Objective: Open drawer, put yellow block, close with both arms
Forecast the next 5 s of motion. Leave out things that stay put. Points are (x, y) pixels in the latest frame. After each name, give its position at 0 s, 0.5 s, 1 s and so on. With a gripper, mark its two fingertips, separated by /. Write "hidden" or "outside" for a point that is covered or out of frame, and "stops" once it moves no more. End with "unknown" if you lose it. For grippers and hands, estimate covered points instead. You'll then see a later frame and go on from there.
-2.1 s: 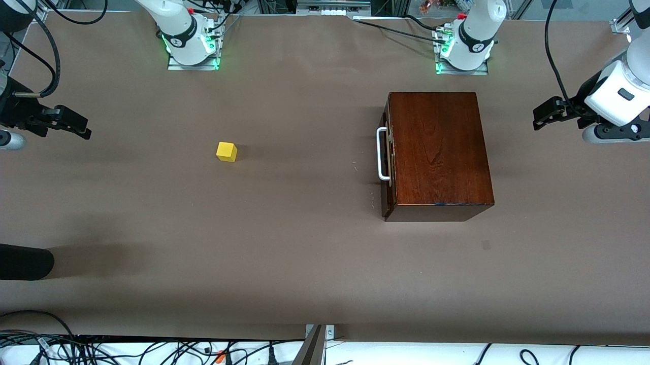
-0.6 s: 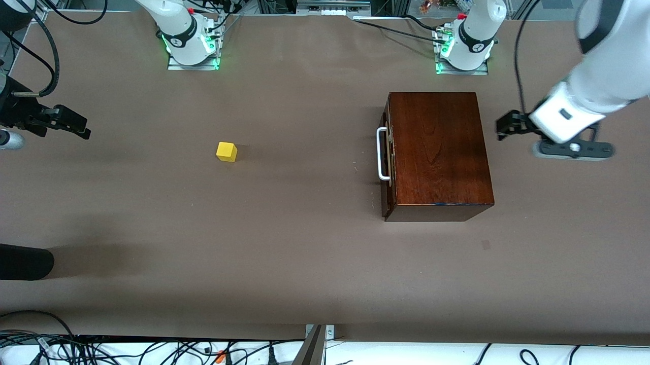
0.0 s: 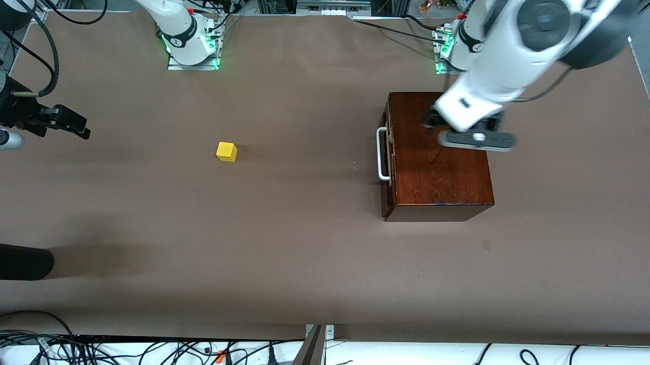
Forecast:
wooden drawer with white handle: (431, 155) (431, 155) (431, 155) (431, 155) (431, 155) (431, 155) (428, 155) (422, 155) (415, 155) (408, 155) (404, 155)
robot's left gripper: (431, 130)/(469, 133) (372, 137)/(406, 143) (359, 150)/(390, 153) (358, 153)/(387, 153) (355, 153)/(383, 152) (355, 154)/(383, 154) (351, 156)/(379, 154) (342, 156)/(370, 154) (334, 156)/(362, 154) (329, 156)/(357, 154) (324, 156)/(352, 155)

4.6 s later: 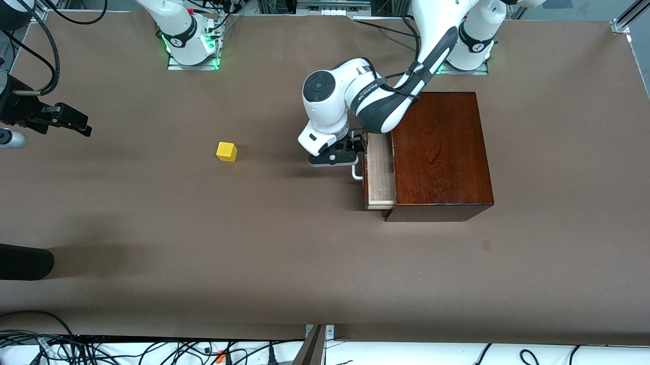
robot's left gripper: (326, 156)/(354, 154) (321, 157)/(350, 155) (324, 149)/(353, 147) (356, 133)/(392, 131) (438, 147)/(478, 150) (504, 148)/(546, 152) (508, 136)/(549, 141) stops
robot's right gripper: (48, 130)/(88, 133) (48, 130)/(88, 132) (48, 130)/(88, 132) (79, 125)/(118, 127) (148, 122)/(185, 124) (175, 127)/(206, 131) (201, 140)/(228, 146) (218, 146)/(242, 152) (216, 148)/(241, 152) (214, 150)/(238, 154) (219, 152)/(235, 155)

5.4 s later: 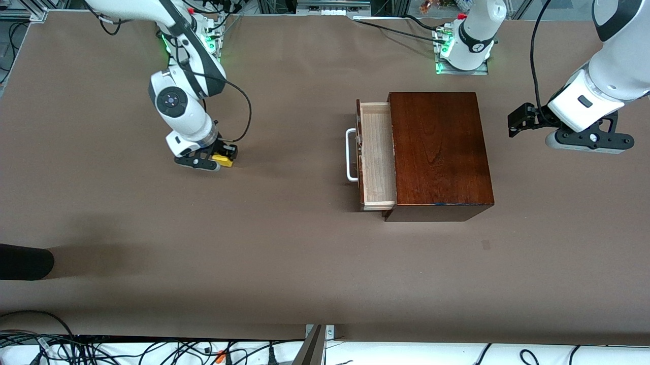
yellow block: (222, 156) (200, 139) (247, 126) (287, 124) (327, 122) (367, 120) (376, 129) (377, 140) stops
robot's left gripper: (512, 133)/(552, 137) (512, 133)/(552, 137) (512, 133)/(552, 137) (512, 133)/(553, 137) (512, 133)/(553, 137) (513, 133)/(553, 137) (513, 133)/(553, 137) (512, 133)/(552, 136) (512, 131)/(552, 135) (514, 130)/(554, 133) (502, 119)/(541, 129)
robot's right gripper: (215, 156)/(230, 159) (190, 137)/(210, 141) (234, 125)/(254, 128) (310, 108)/(330, 111) (356, 107)/(374, 113) (363, 113)/(374, 127) (374, 122)/(379, 137) (374, 132)/(378, 148) (373, 134)/(378, 154) (371, 113)/(379, 140) (299, 103)/(323, 128)

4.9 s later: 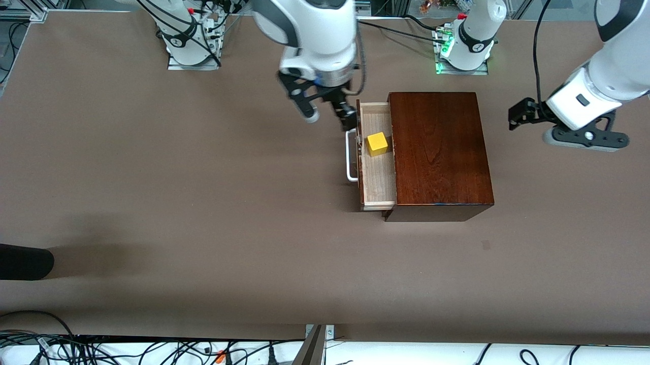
wooden drawer with white handle: (401, 155) (401, 155) (401, 155) (401, 155) (406, 155) (415, 155) (424, 155) (428, 155) stops
robot's left gripper: (512, 126)/(552, 131) (457, 93)/(486, 118) (389, 102)/(399, 135) (345, 122)/(345, 151) (342, 142)/(338, 168) (348, 142)/(345, 169) (365, 145)/(363, 172) (372, 148)/(372, 175) (371, 148)/(372, 177) (357, 122)/(374, 150) (429, 125)/(461, 146)
robot's right gripper: (327, 101)/(346, 128) (221, 110)/(256, 127) (109, 113)/(151, 117) (60, 122)/(102, 120) (46, 125)/(89, 123) stops

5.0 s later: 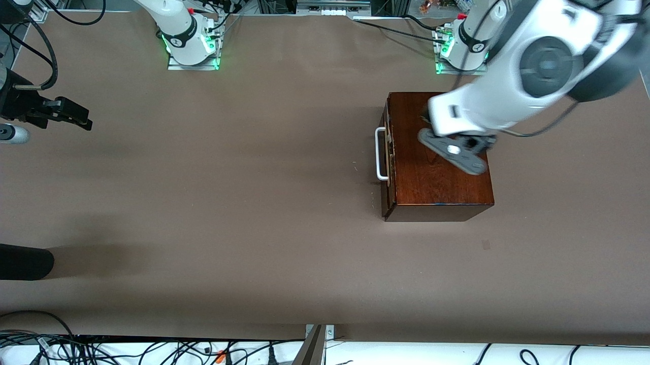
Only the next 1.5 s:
robot's left gripper: (429, 125)/(461, 146) (500, 140)/(540, 152) (532, 134)/(572, 135) (545, 132)/(586, 133)

